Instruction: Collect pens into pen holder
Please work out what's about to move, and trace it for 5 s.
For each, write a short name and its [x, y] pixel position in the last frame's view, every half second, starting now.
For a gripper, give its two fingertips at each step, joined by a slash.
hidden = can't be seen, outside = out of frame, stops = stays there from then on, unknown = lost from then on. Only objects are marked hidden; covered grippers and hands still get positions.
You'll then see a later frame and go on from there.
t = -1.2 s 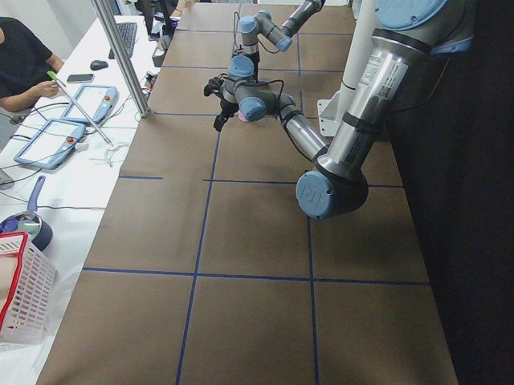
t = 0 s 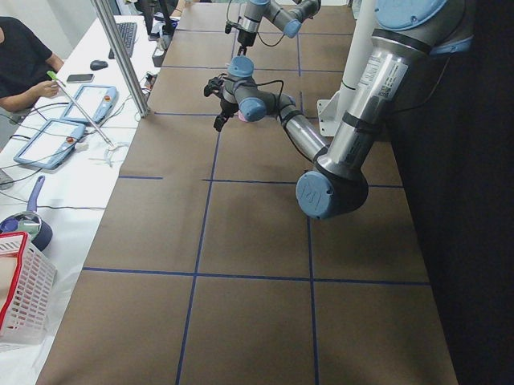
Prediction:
robot's left gripper: [219, 131]/[230, 118] [218, 135]/[229, 122] [217, 137]/[228, 124] [217, 137]/[228, 123] [217, 137]/[228, 123] [216, 138]/[227, 124] [215, 150]/[224, 135] [209, 174]/[217, 157] [197, 198]/[210, 178] [196, 228]/[210, 204] [213, 255]/[221, 227]
robot's right gripper: [236, 72]/[236, 71] [238, 81]/[238, 80] [241, 85]/[241, 84] [238, 88]/[238, 87] [239, 92]/[240, 87] [239, 85]/[240, 78] [230, 72]/[232, 64] [227, 51]/[228, 43] [232, 33]/[231, 24] [238, 13]/[236, 7] [247, 1]/outside

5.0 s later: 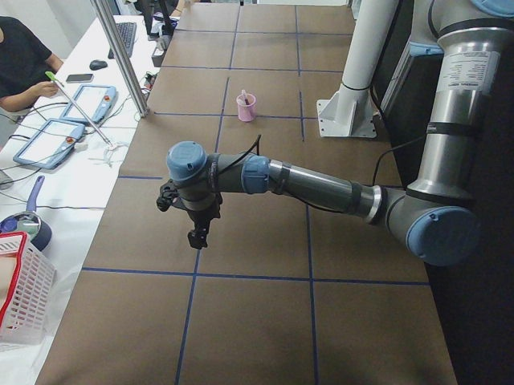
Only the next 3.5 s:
robot's left gripper: [213, 255]/[221, 227] [228, 265]/[232, 236] [232, 275]/[237, 246] [229, 277]/[235, 248] [228, 271]/[235, 242] [235, 275]/[241, 246] [231, 284]/[238, 254] [228, 282]/[236, 253]
robot's right gripper: [247, 1]/outside [254, 0]/outside [253, 0]/outside [254, 4]/outside [257, 5]/outside stops

